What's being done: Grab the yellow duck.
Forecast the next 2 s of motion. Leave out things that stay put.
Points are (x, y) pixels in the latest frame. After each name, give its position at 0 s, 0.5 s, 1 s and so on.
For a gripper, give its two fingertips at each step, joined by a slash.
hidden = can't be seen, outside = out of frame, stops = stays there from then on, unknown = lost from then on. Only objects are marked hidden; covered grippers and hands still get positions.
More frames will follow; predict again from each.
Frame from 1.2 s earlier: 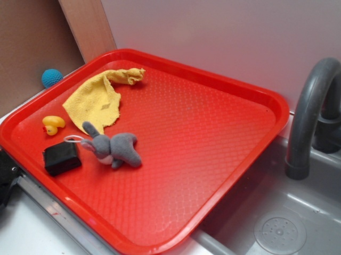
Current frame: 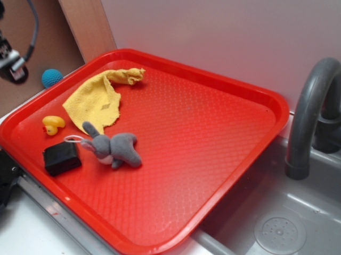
yellow rubber duck: (53, 125) (53, 125) (45, 110) (35, 92) (25, 74)
robot's right gripper: outside/(17, 74) (31, 105)/(57, 112) (45, 119)/(68, 130) (45, 123)/(59, 130) (28, 85)/(44, 92)

